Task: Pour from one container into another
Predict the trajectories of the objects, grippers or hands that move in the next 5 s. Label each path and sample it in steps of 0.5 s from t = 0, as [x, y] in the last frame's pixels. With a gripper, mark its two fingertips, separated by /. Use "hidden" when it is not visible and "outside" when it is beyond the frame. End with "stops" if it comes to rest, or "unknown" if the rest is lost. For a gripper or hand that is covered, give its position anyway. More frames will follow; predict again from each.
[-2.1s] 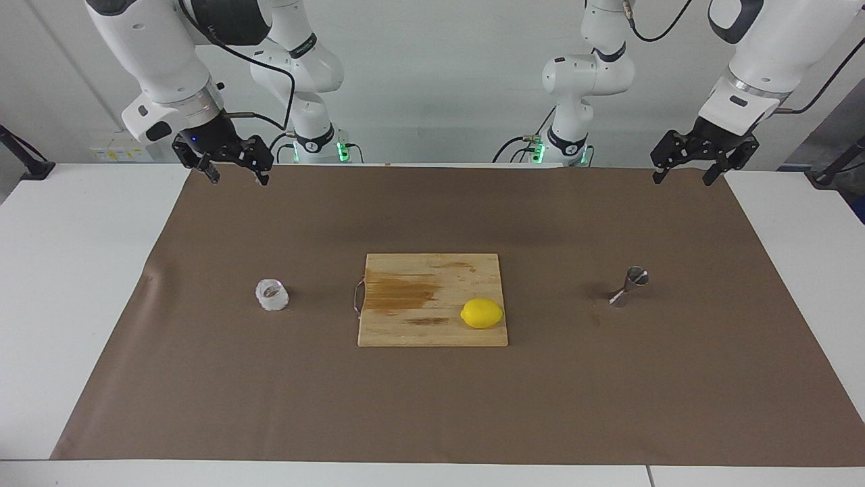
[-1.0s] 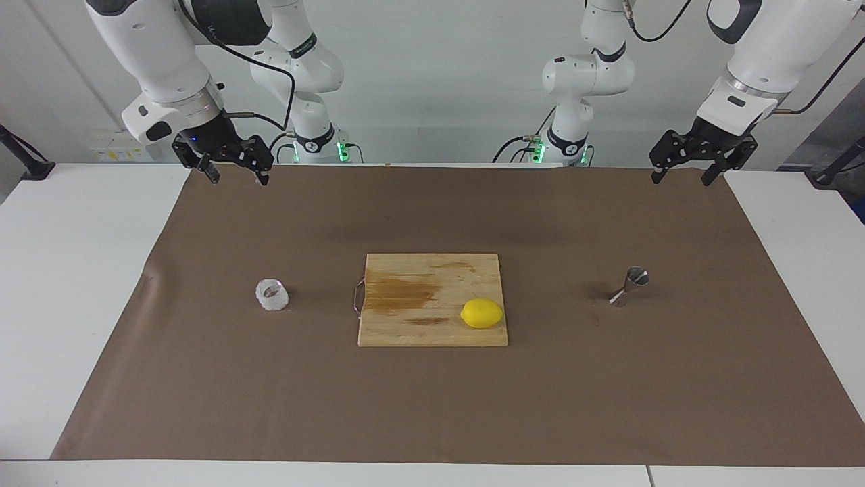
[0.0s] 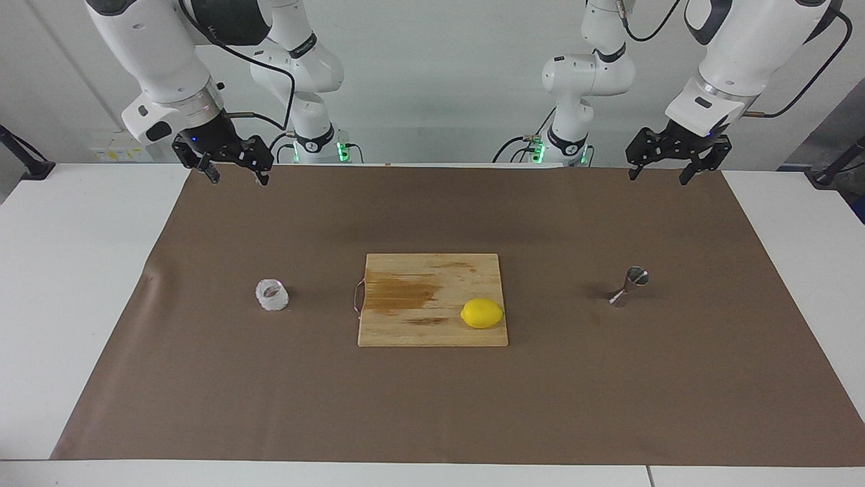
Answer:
robot's left gripper: [635, 176]/[681, 180] [623, 180]/[664, 186] [607, 189]/[636, 189] [585, 198]/[603, 187] [590, 206]/[600, 184] [604, 227]/[609, 199] [618, 244]/[621, 210] [627, 259]/[629, 223] [627, 266]/[629, 230] [625, 276]/[629, 239] [638, 282]/[641, 245]

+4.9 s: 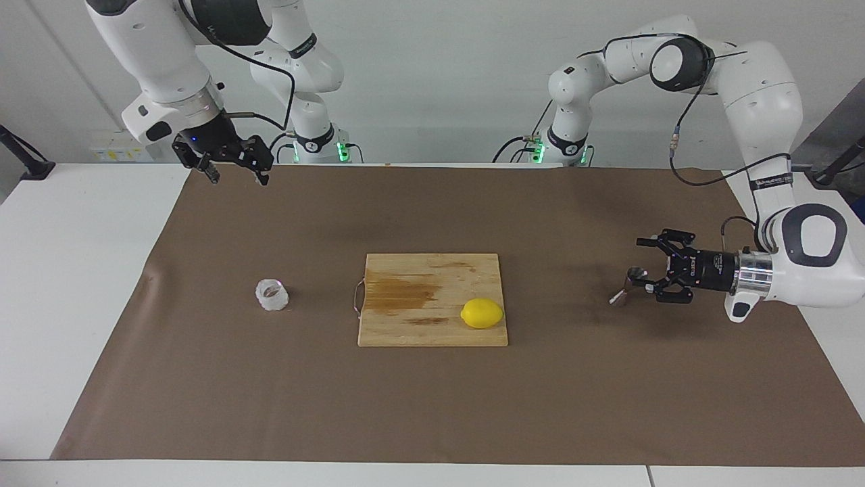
robot's left gripper: [634, 281]/[638, 244] [636, 285]/[641, 248] [628, 289]/[635, 254] [635, 289]/[641, 254] [636, 290]/[642, 255] [637, 292]/[642, 258] [633, 293]/[639, 260] [628, 294]/[636, 261] [637, 295]/[643, 261] stops

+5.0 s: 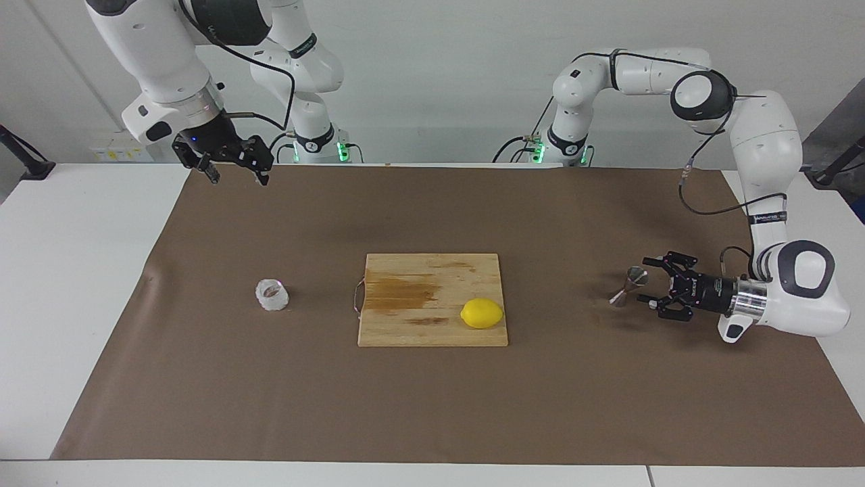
metal jigger: [629, 285] [629, 285] [629, 285] [629, 285] [629, 285] [628, 285] [624, 283] [613, 276] [580, 266] [537, 261] [487, 257]
robot's left gripper: [640, 297]/[644, 263] [639, 296]/[644, 264] [638, 295]/[643, 265] [637, 293]/[641, 266] [635, 288]/[638, 270] [636, 288]/[638, 270] [634, 287]/[636, 269] [623, 279]/[626, 261] [592, 266]/[596, 248] [542, 260]/[548, 242] [490, 253]/[495, 234]

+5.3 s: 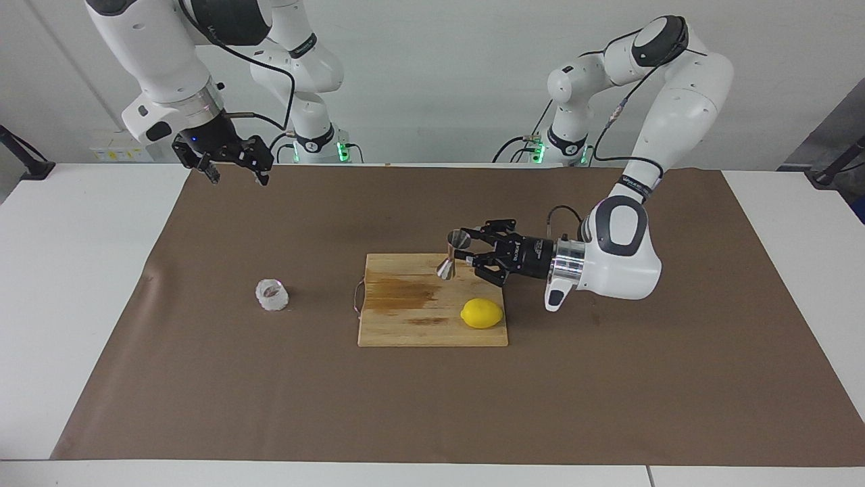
metal jigger: [453, 254] [436, 269] [425, 271] [417, 268] stops
robot's left gripper: [457, 254]/[462, 235] [441, 275]/[443, 254] [426, 271]/[427, 252] [417, 268]/[417, 249] [413, 268]/[413, 249] [412, 268]/[412, 249] [410, 265]/[410, 247] [411, 267]/[411, 244] [414, 271]/[414, 240] [406, 256]/[410, 224] [419, 223]/[430, 195]
robot's right gripper: [218, 179]/[264, 181] [218, 179]/[264, 181] [218, 179]/[264, 181] [218, 179]/[264, 181] [218, 179]/[264, 181] [218, 179]/[264, 181] [218, 179]/[264, 181] [218, 179]/[264, 181] [218, 179]/[264, 181] [212, 183]/[259, 180] [194, 213]/[236, 188]

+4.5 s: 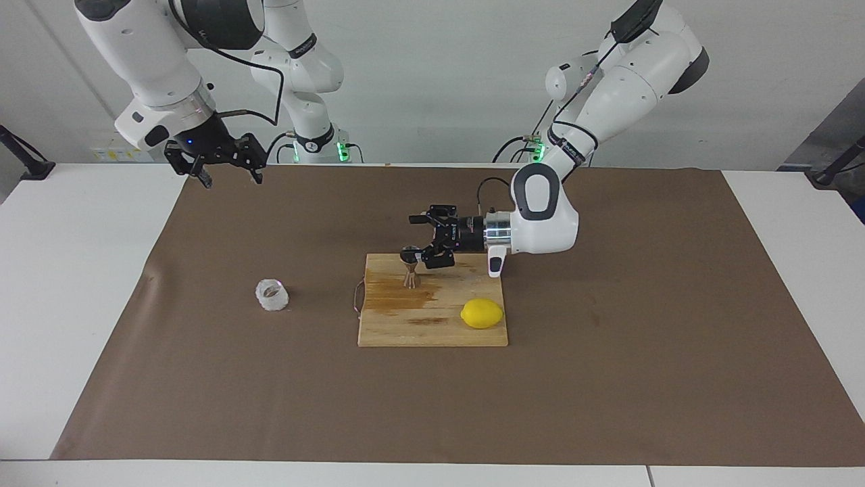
small clear glass cup: [272, 294] [272, 294] [272, 294] [272, 294] [272, 294] [272, 294] [272, 294] [292, 285] [335, 267] [366, 255] [378, 254]
robot's left gripper: [406, 254]/[410, 222] [422, 222]/[433, 195] [448, 228]/[465, 207] [465, 232]/[491, 220] [482, 227]/[517, 221] [499, 219]/[537, 212] [516, 207]/[558, 200] [552, 202]/[596, 192] [601, 200]/[649, 193] [628, 193]/[675, 188] [641, 194]/[688, 191]
robot's right gripper: [210, 185]/[257, 180] [193, 216]/[234, 190] [203, 245]/[223, 210] [219, 285]/[231, 251] [257, 309]/[266, 276] [264, 309]/[271, 276] [271, 306]/[275, 287] [285, 304]/[288, 287] [336, 278]/[337, 259] [363, 268]/[364, 250] [373, 266]/[374, 249]

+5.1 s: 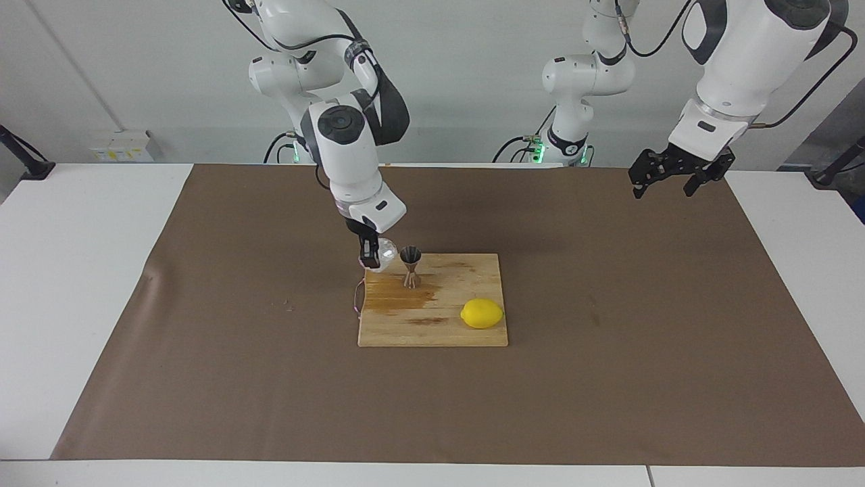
robot's left gripper: [640, 194]/[687, 192] [644, 191]/[693, 192] [642, 191]/[689, 191] [635, 181]/[681, 181] [634, 168]/[678, 167] [654, 179]/[699, 178] [661, 184]/[707, 182] [663, 186]/[709, 184] [667, 186]/[713, 183] stops
robot's right gripper: [375, 266]/[375, 249] [381, 264]/[380, 248] [384, 262]/[382, 247] [387, 260]/[385, 245] [386, 261]/[383, 245] [386, 261]/[383, 245] [391, 259]/[387, 243] [391, 258]/[387, 243] [387, 260]/[384, 245] stops

